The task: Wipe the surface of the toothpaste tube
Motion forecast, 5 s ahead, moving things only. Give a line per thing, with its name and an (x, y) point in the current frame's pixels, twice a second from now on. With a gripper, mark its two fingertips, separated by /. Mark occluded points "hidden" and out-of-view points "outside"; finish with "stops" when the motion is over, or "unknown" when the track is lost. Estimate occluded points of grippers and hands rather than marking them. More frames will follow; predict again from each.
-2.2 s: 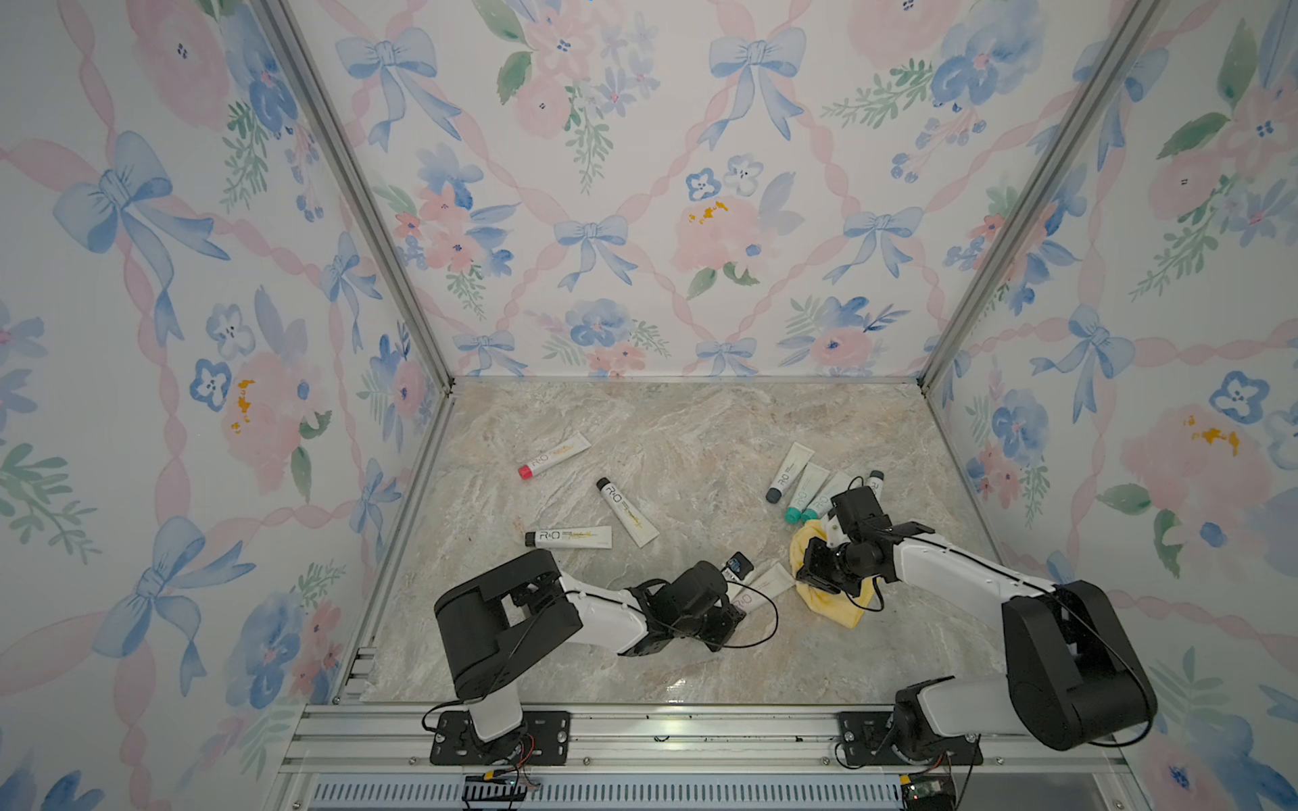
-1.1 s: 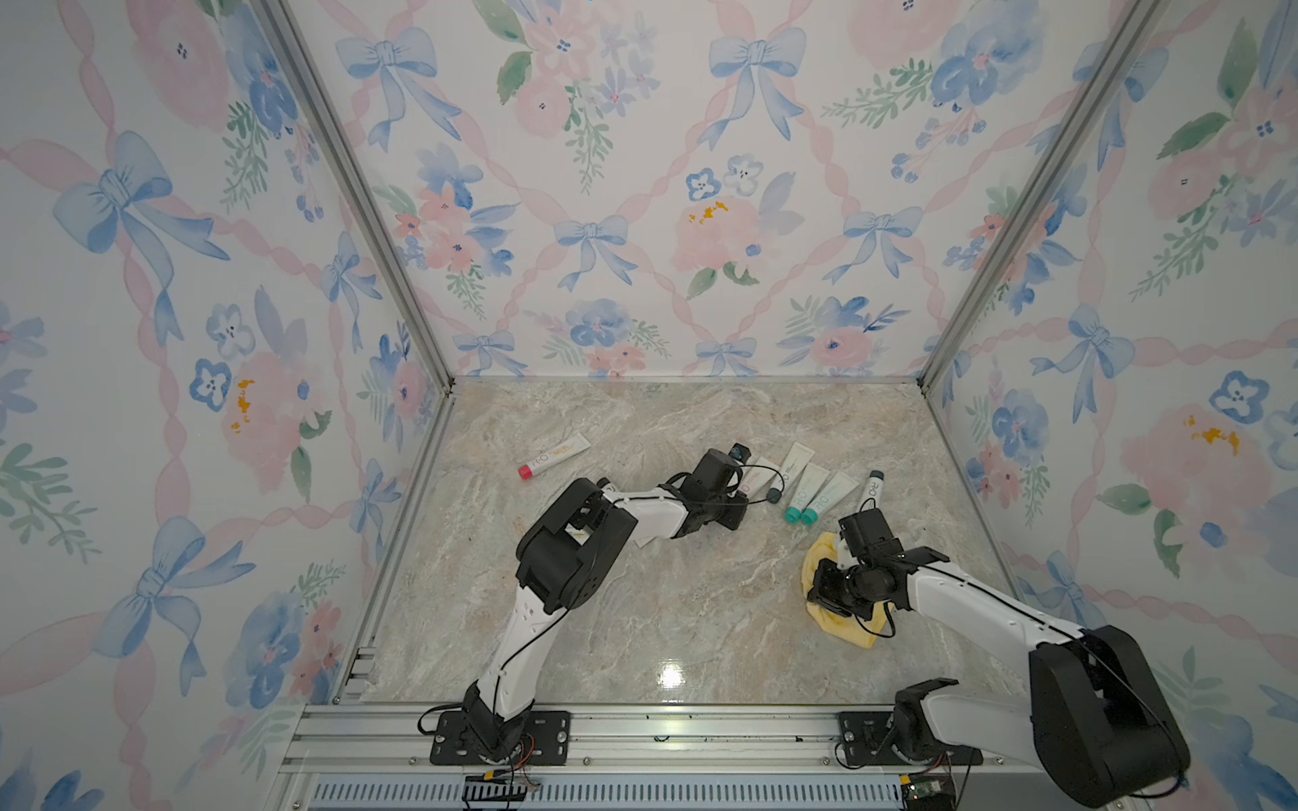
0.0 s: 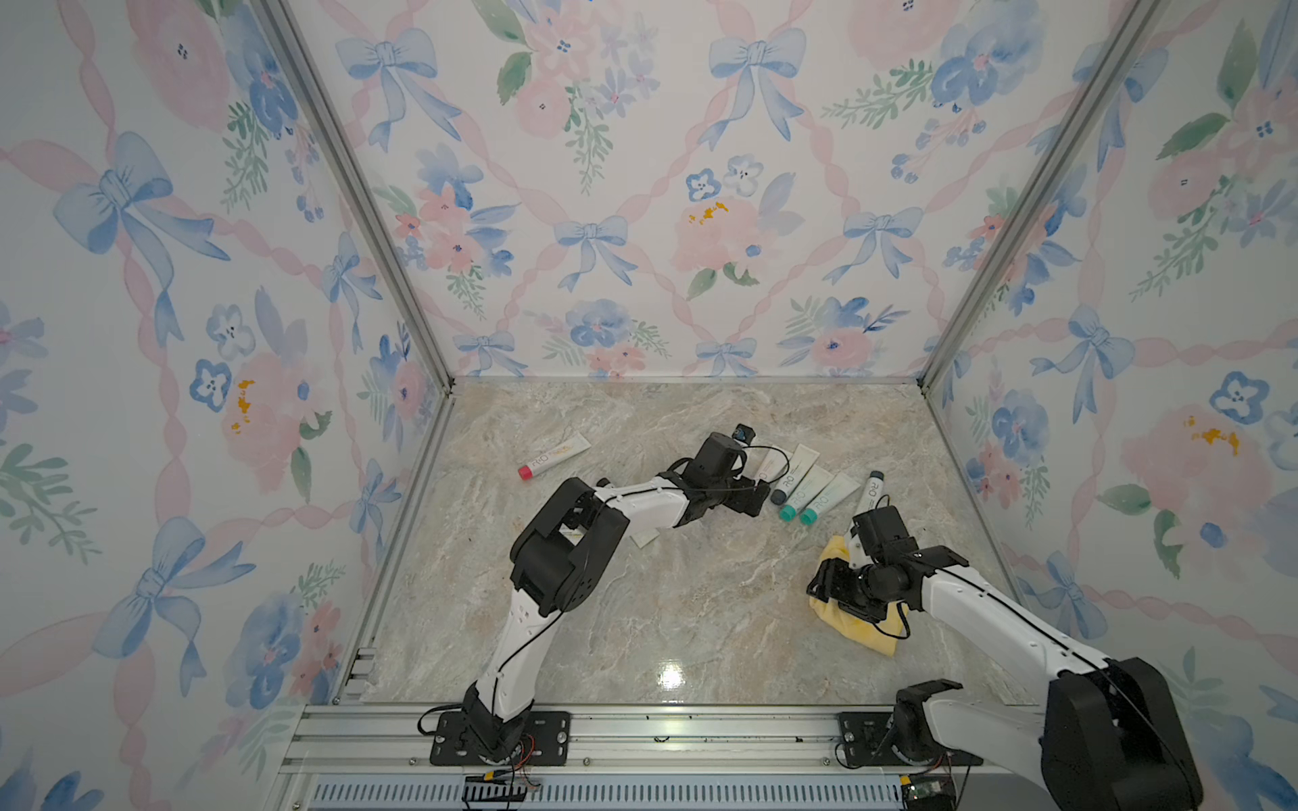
white toothpaste tube with black cap: (627, 511) (627, 511) hidden hidden hidden hidden hidden hidden (675, 505) (714, 536) (746, 563)
robot's left gripper: (730, 472)/(769, 490) (630, 484)/(675, 487) (609, 522)/(655, 522) (630, 523)/(674, 524) (667, 506)/(709, 510) (630, 486)/(675, 488) (608, 489)/(651, 490) (620, 506)/(654, 509) (643, 508)/(649, 509) (714, 555)/(723, 561) (729, 571)/(750, 594)

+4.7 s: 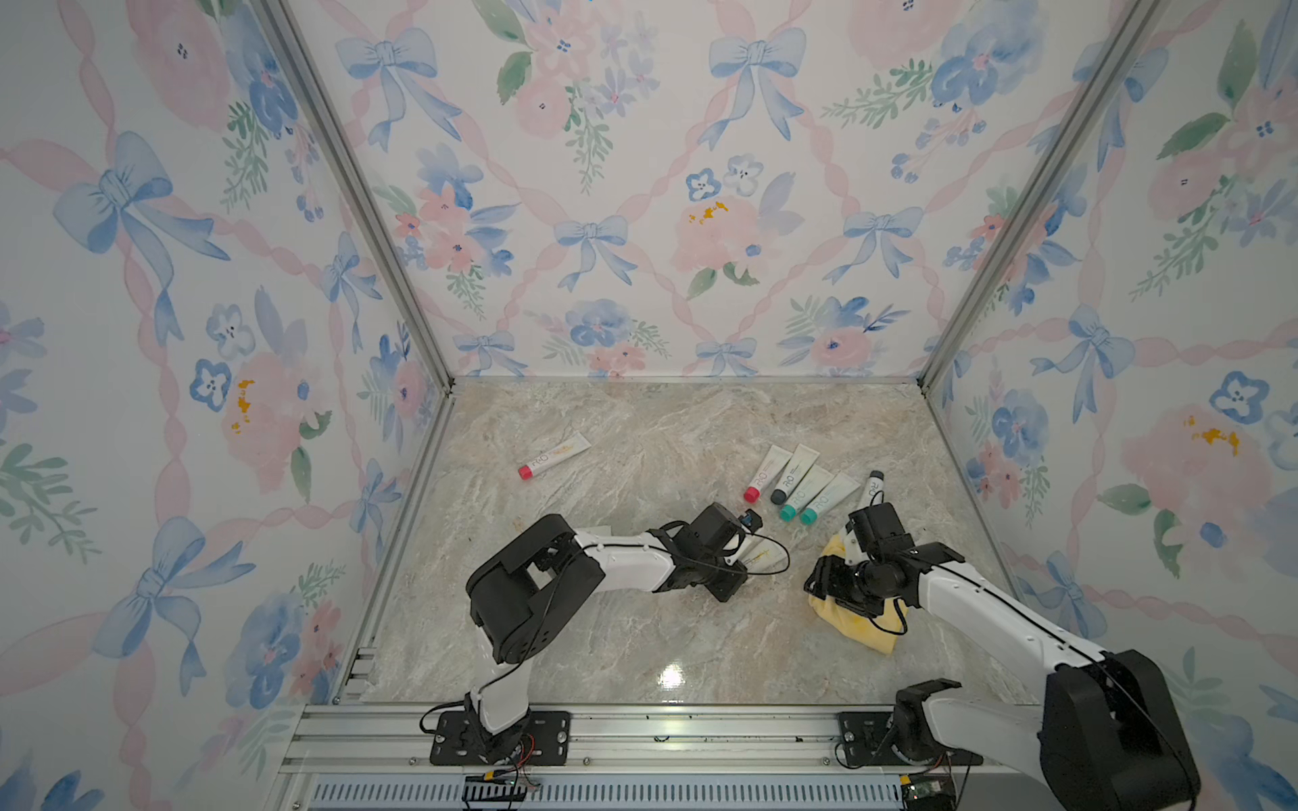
yellow cloth: (854, 596) (854, 596) (851, 595) (848, 594) (827, 568) (809, 572) (811, 570) stops
white toothpaste tube with black cap: (740, 560) (751, 567) (752, 568) (752, 568) (754, 578) stops
robot's left gripper: (734, 571)/(745, 581) (713, 578)/(736, 602) (715, 581)/(728, 595) (719, 583)/(727, 592) (725, 591)/(733, 601) stops
robot's right gripper: (806, 587)/(836, 599) (805, 589)/(835, 601) (803, 589)/(833, 600) (807, 594)/(822, 599) (805, 562)/(808, 562) (772, 579)/(775, 579) (781, 573)/(783, 573) (775, 573)/(776, 573) (775, 568)/(776, 568) (778, 564)/(779, 564) (770, 573)/(771, 573)

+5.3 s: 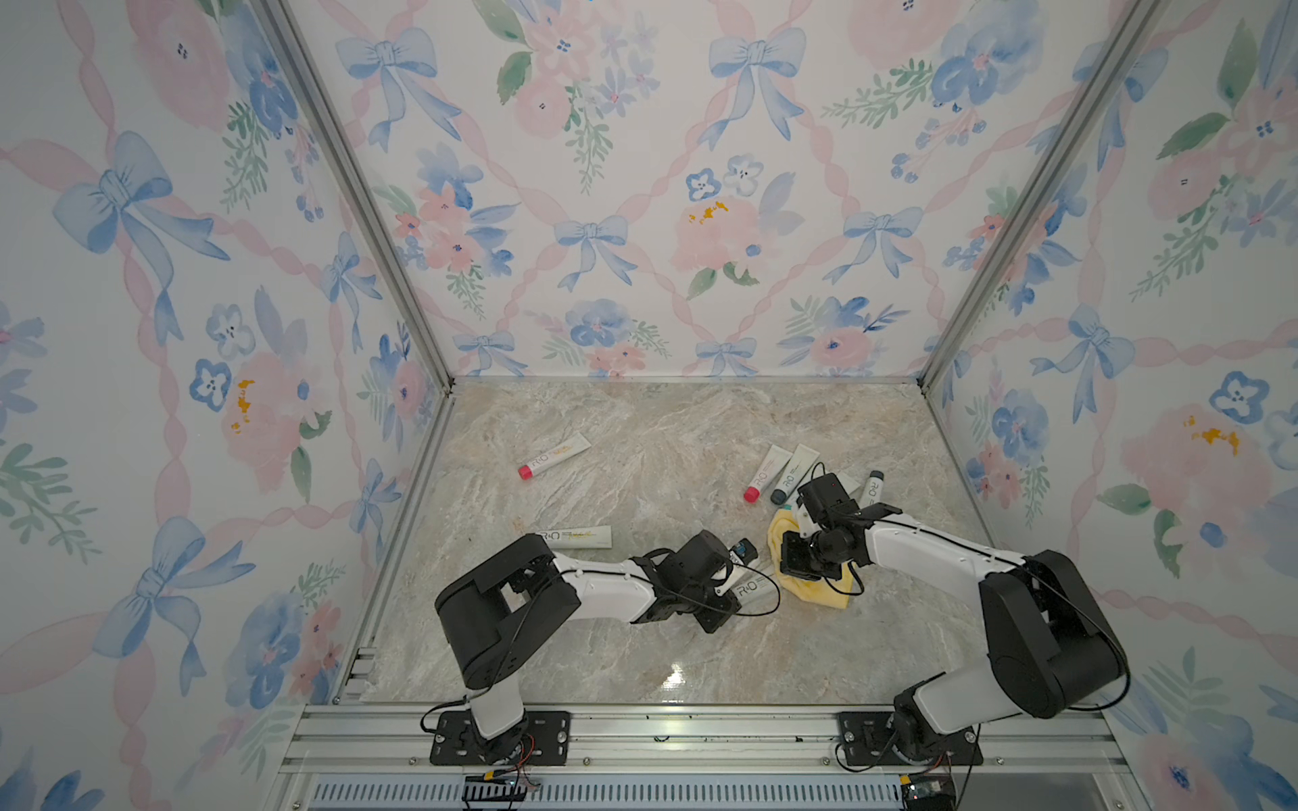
robot's right gripper: (785, 569)/(786, 569) (763, 581)/(764, 582) (785, 567)/(787, 568) (777, 569)/(779, 570) (766, 570)/(768, 571) (785, 563)/(787, 564) (756, 570)/(757, 571) (794, 569)/(796, 569) (772, 574)/(774, 575) stops

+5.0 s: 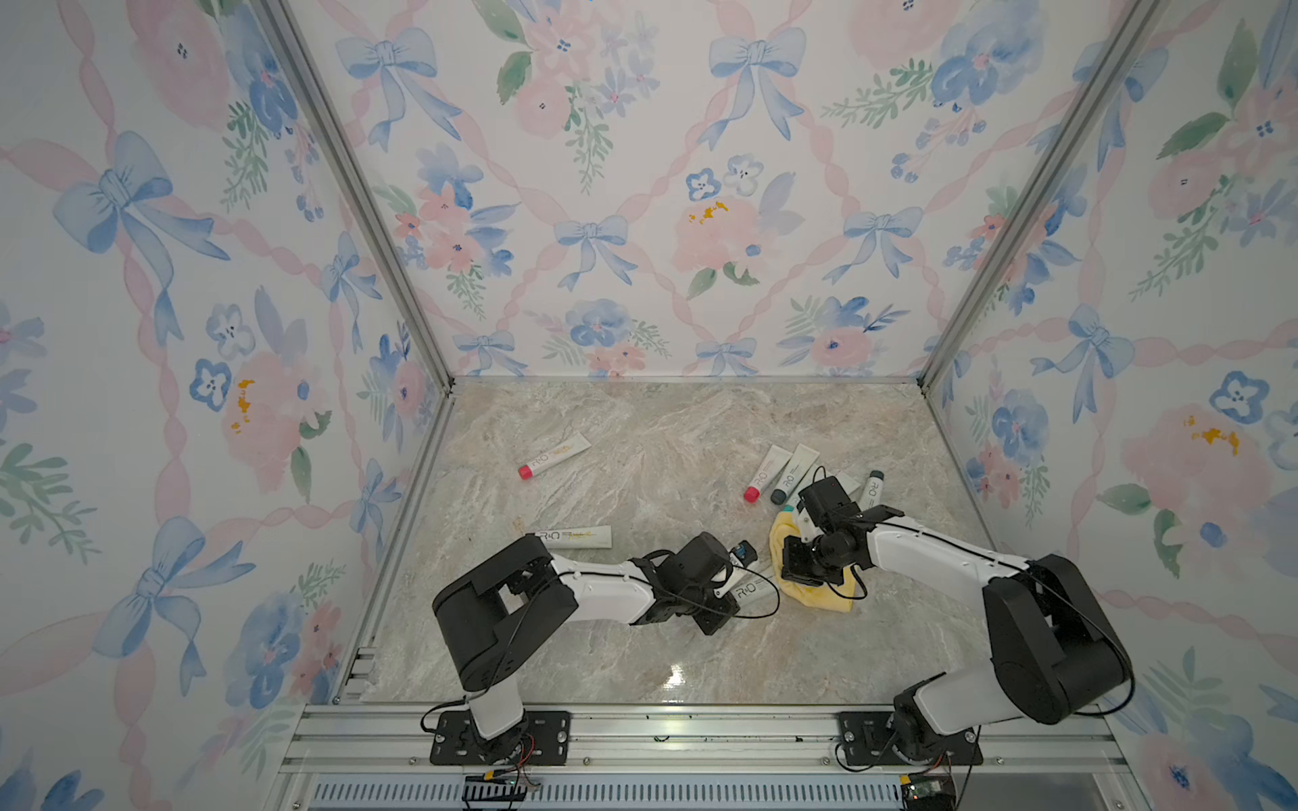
yellow cloth: (813, 564) (798, 568) (812, 563) (801, 565) (814, 562) (797, 566) (790, 571) (829, 588) (844, 594) stops
white toothpaste tube with black cap: (755, 584) (755, 584) (754, 584) (752, 584) (752, 584) (750, 584) (750, 583) (736, 568) (713, 519) (723, 476) (740, 471)
robot's left gripper: (729, 600)/(736, 610) (728, 600)/(736, 610) (728, 600)/(736, 610) (728, 600)/(735, 610) (728, 600)/(735, 610) (725, 600)/(733, 610) (724, 599)/(733, 609) (706, 584)/(715, 593) (689, 540)/(700, 545) (715, 488)/(726, 492) (684, 487)/(720, 496)
robot's right gripper: (782, 576)/(784, 576) (762, 581)/(764, 581) (790, 572)/(792, 572) (758, 579)/(760, 579) (790, 573)/(792, 574) (764, 577)/(766, 577) (760, 579)/(762, 579) (807, 597)/(810, 598) (816, 602)/(818, 603) stops

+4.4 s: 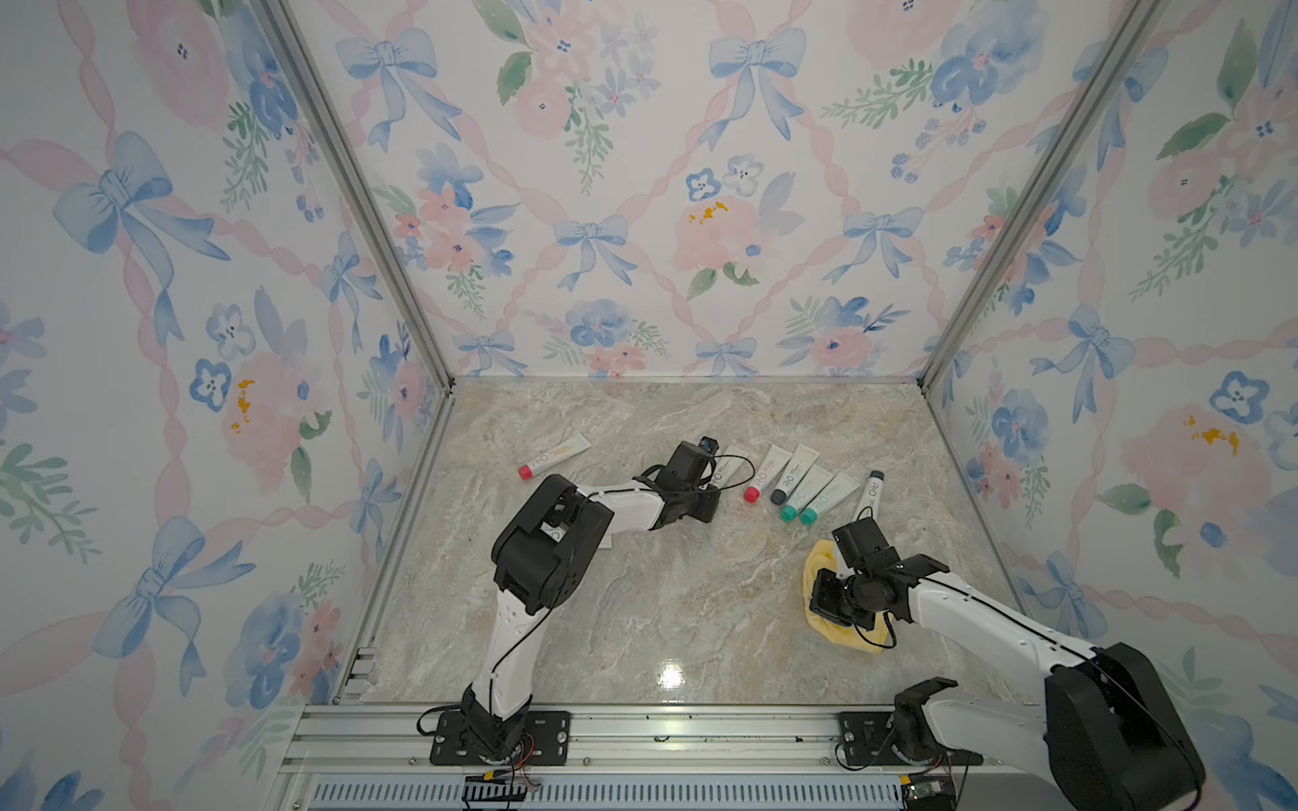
white toothpaste tube with black cap: (720, 476) (736, 472) (748, 468) stops
white toothpaste tube with black cap: (570, 537) (570, 537) (570, 537) (570, 537) (573, 537) (602, 531) (644, 516) (661, 509) stops
robot's left gripper: (705, 494)/(716, 498) (707, 485)/(739, 495) (575, 497)/(621, 488) (510, 531)/(551, 503) (525, 540)/(564, 513) (560, 541)/(600, 521) (612, 539)/(653, 529) (626, 528)/(663, 523) (616, 523)/(660, 521) (636, 522)/(664, 525) (646, 530)/(658, 532)

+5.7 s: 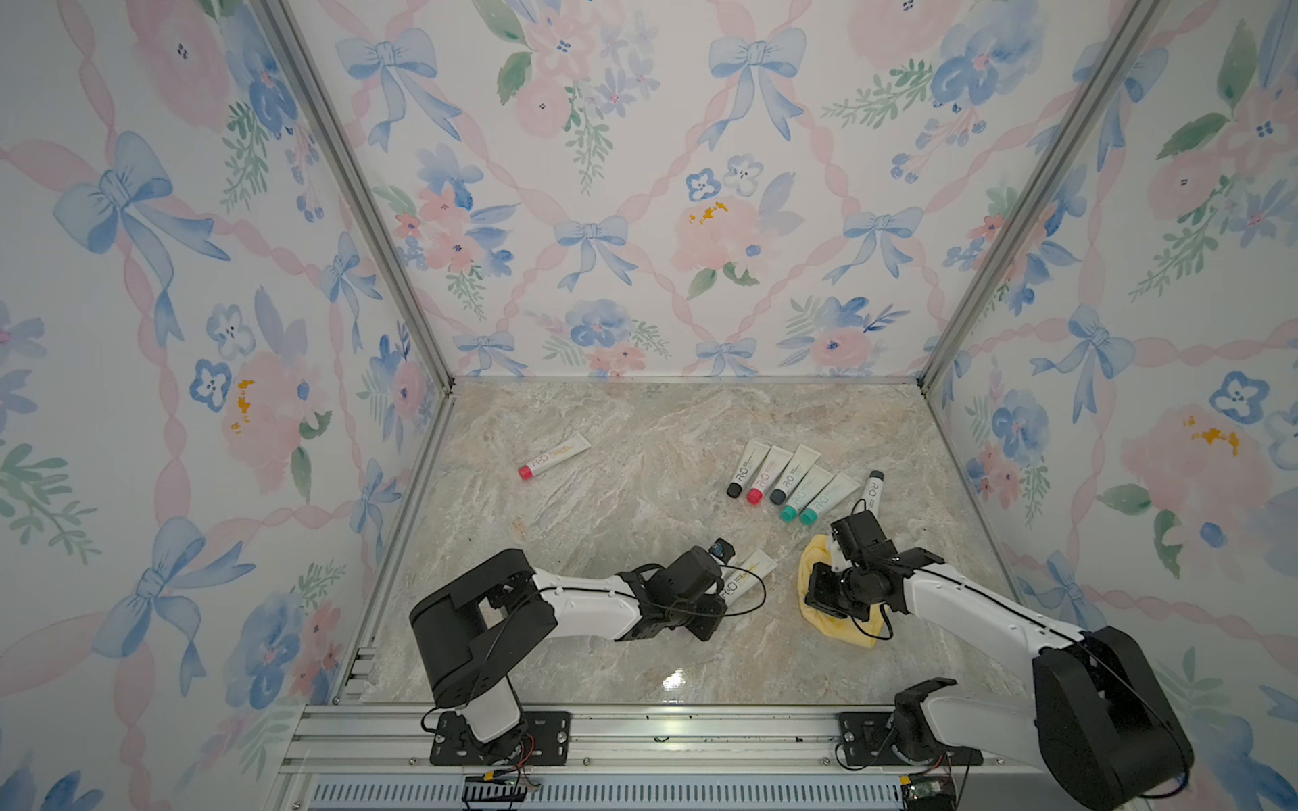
yellow cloth: (840, 592) (819, 578) (817, 576) (816, 574) (814, 574) (812, 575) (801, 579) (792, 582) stops
white toothpaste tube with black cap: (740, 582) (755, 604) stops
robot's left gripper: (713, 603)/(723, 611) (732, 619)/(742, 631) stops
robot's right gripper: (808, 599)/(810, 600) (791, 579)/(793, 580) (773, 591)/(775, 591) (784, 584)/(786, 584) (759, 592)/(761, 592) (784, 587)/(786, 587) (764, 594)/(766, 595) (771, 593)/(773, 593) stops

